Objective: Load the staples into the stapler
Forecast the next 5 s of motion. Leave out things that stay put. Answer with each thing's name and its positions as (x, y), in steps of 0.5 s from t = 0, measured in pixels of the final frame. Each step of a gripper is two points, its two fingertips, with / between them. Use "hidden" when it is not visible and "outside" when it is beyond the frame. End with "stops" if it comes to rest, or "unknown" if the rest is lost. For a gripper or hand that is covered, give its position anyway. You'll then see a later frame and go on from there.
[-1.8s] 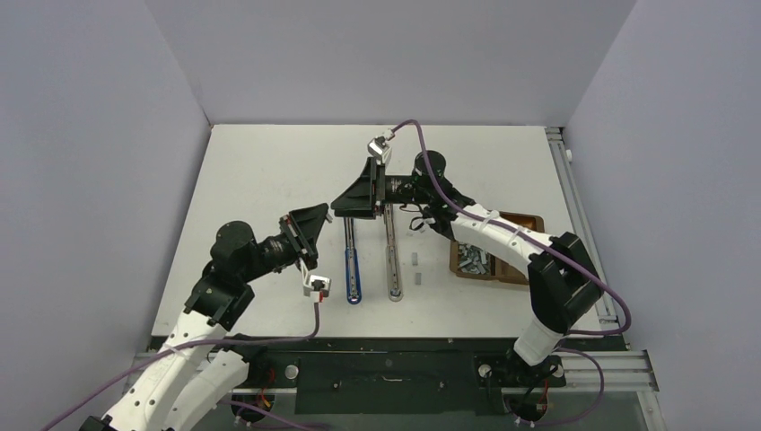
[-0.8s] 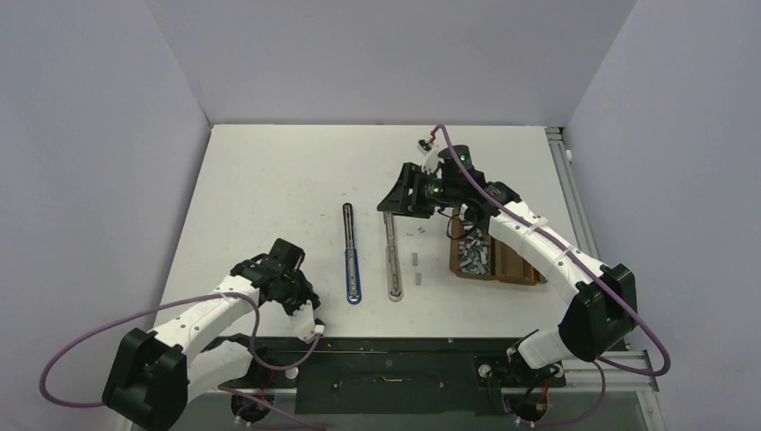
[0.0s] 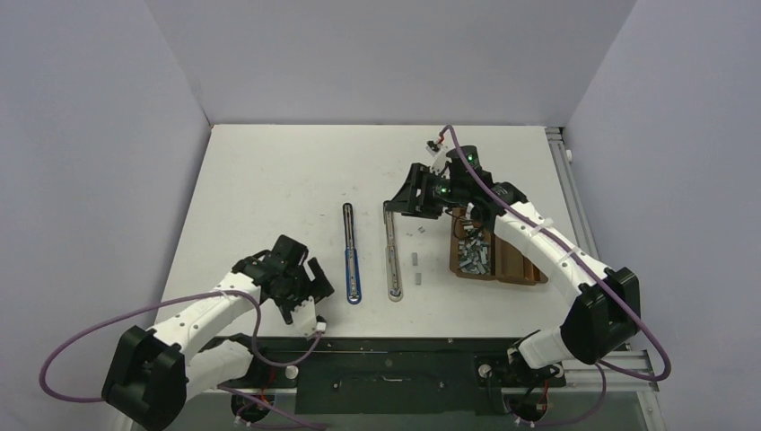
robot's left gripper: (323, 276)/(300, 293) (252, 186)/(264, 221) (208, 180)/(244, 186) (216, 199)/(249, 196) (219, 206)/(251, 202) (217, 207)/(250, 203) (218, 208)/(250, 204) stops
robot's right gripper: (390, 221)/(400, 224) (363, 224)/(390, 217) (349, 248)/(374, 234) (331, 277)/(353, 262) (308, 306)/(323, 291) (308, 305)/(318, 295) (309, 303)/(316, 296) (311, 306)/(314, 302) (311, 304)/(313, 302) (329, 274)/(331, 273) (365, 263)/(367, 262)

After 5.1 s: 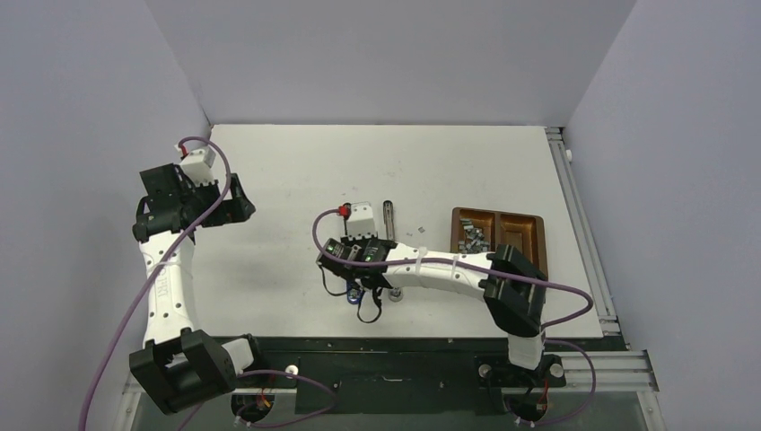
robot's left gripper: (223, 212)/(255, 208) (228, 217)/(259, 213) (234, 216)/(265, 213) stops
robot's right gripper: (372, 264)/(375, 263) (398, 266)/(400, 266) (404, 270)/(407, 270) (402, 272)/(404, 272) (401, 274)/(404, 274) (400, 277)/(403, 276) stops

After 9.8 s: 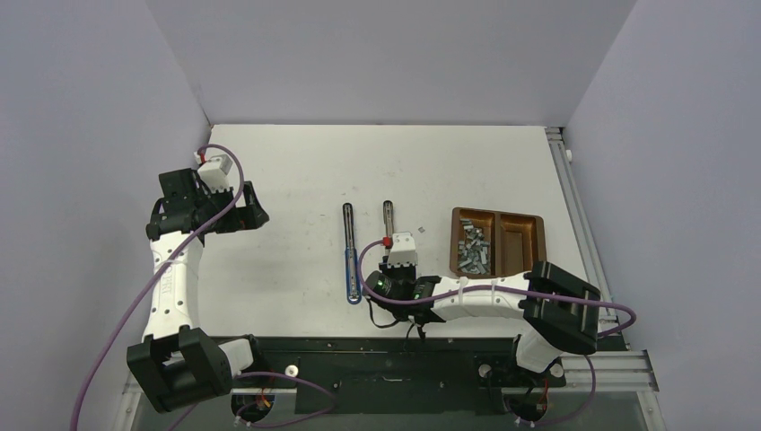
robot's right gripper: (399, 284)/(401, 284) (400, 285)/(402, 285) (400, 286)/(402, 285) (401, 287)/(403, 287) (398, 288)/(404, 286) (398, 286)/(406, 284) (409, 271)/(425, 270) (419, 286)/(432, 285) (417, 287)/(428, 286) stops

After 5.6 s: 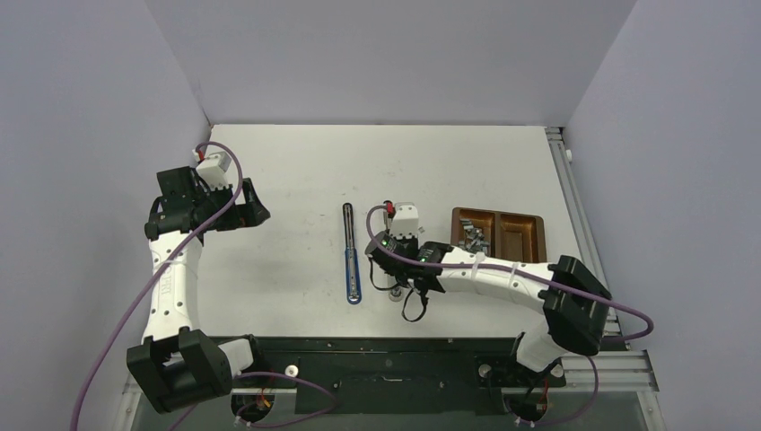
robot's right gripper: (398, 269)/(400, 269) (367, 271)/(368, 271) (355, 273)/(357, 272) (356, 277)/(358, 276) (357, 279)/(359, 279) stops

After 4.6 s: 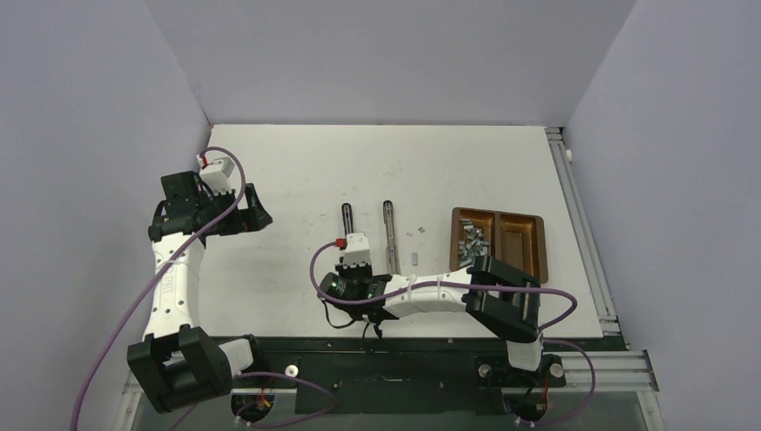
robot's right gripper: (359, 283)/(360, 283) (359, 285)/(361, 284) (356, 288)/(365, 284) (378, 244)/(395, 243) (419, 253)/(440, 252) (414, 264)/(431, 262) (413, 268)/(426, 266) (414, 266)/(421, 265) (415, 267)/(418, 267) (417, 266)/(419, 266) (393, 253)/(395, 253)

